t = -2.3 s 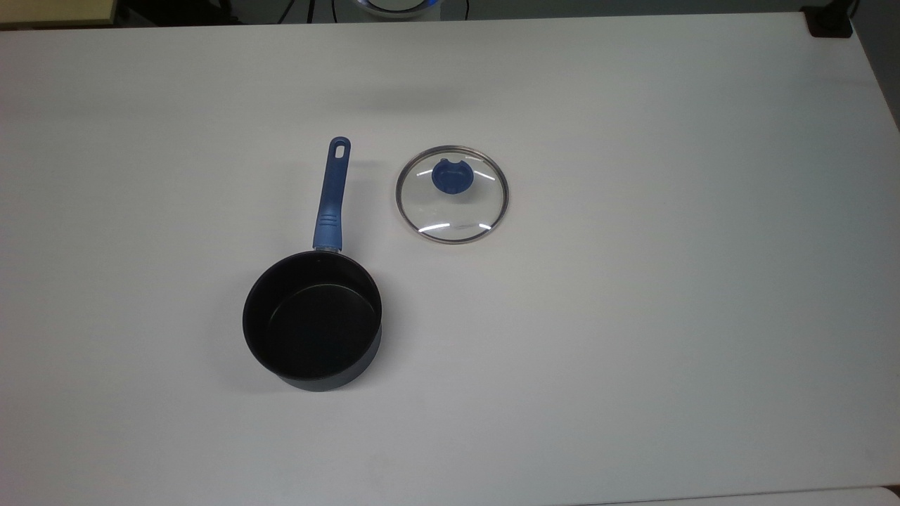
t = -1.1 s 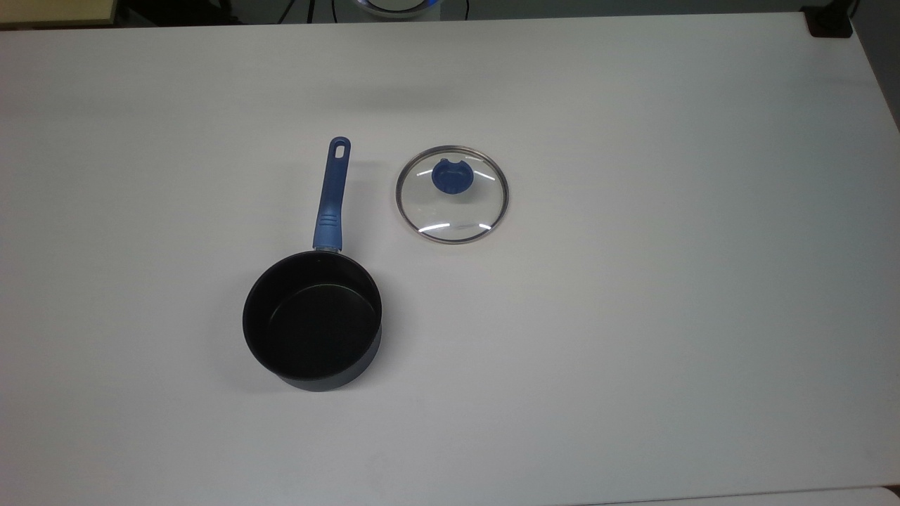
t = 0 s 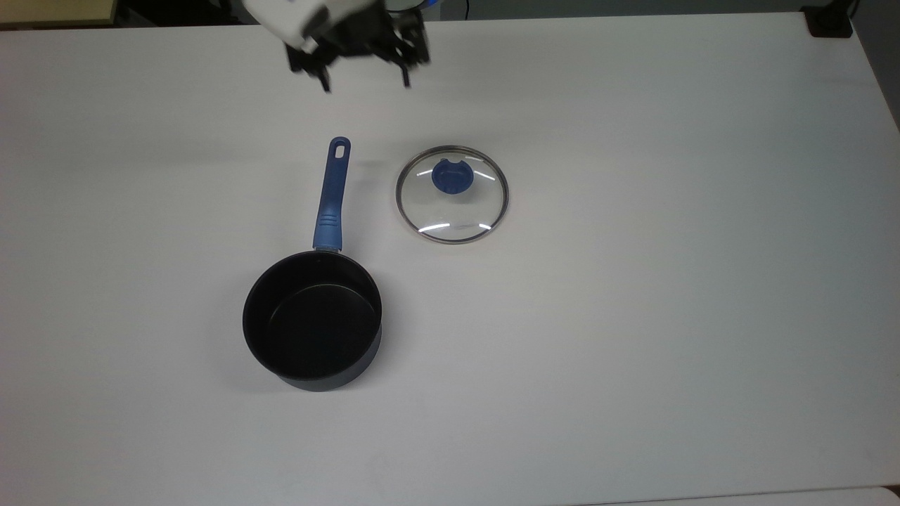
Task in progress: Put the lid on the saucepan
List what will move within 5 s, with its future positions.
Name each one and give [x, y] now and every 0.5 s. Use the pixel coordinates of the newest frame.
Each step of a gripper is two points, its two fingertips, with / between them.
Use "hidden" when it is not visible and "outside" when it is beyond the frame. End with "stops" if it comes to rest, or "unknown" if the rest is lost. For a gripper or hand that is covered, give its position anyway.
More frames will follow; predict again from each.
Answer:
glass lid with blue knob: [453, 194] [453, 194] [453, 194] [453, 194] [453, 194] [453, 194] [453, 194] [452, 194] [451, 190] [443, 166] [419, 137]
gripper: [328, 85]/[401, 79] [394, 141]/[458, 135] [401, 170]/[461, 164] [413, 169]/[472, 161] [418, 168]/[476, 160] [424, 172]/[477, 165] [427, 179]/[478, 174] [432, 179]/[474, 176] [433, 179]/[473, 176] [425, 143]/[467, 141] [395, 113]/[441, 111]

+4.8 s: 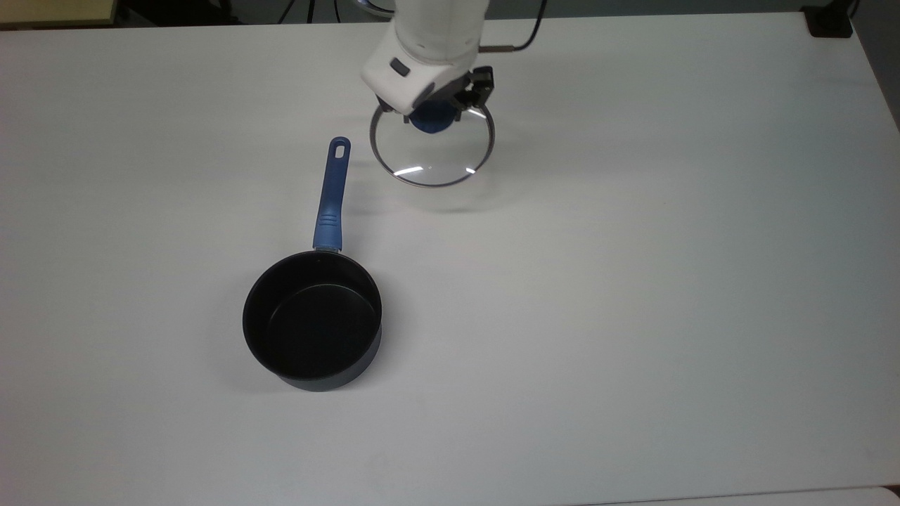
glass lid with blue knob: [432, 135] [400, 139] [370, 176] [341, 222] [332, 257] [327, 272] [323, 287] [321, 293] [320, 298] [319, 301] [321, 307]
gripper: [408, 116]/[453, 114] [375, 118]/[422, 117] [342, 156]/[390, 160] [316, 195]/[363, 208] [314, 224]/[356, 245] [314, 236]/[349, 264] [310, 252]/[346, 278] [292, 258]/[333, 280] [300, 266]/[341, 287] [300, 268]/[340, 291] [299, 271]/[339, 295]

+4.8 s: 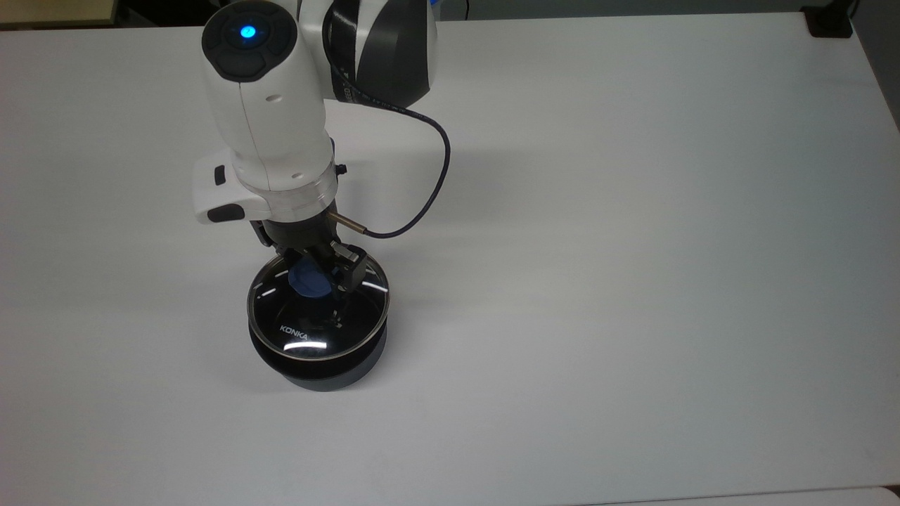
glass lid with blue knob: [318, 304] [326, 312] [333, 317] [341, 316] [350, 316] [352, 316] [348, 315] [347, 304] [349, 299] stops
black saucepan with blue handle: [319, 302] [322, 302] [327, 302] [334, 300] [339, 299] [340, 299] [340, 299] [339, 294] stops
gripper: [300, 269]/[340, 292] [302, 281]/[342, 305] [315, 285]/[355, 308] [319, 286]/[359, 308] [327, 280]/[380, 308] [323, 275]/[381, 306] [323, 277]/[377, 306] [331, 274]/[372, 295] [331, 268]/[375, 292] [323, 260]/[380, 293] [299, 149]/[374, 165]

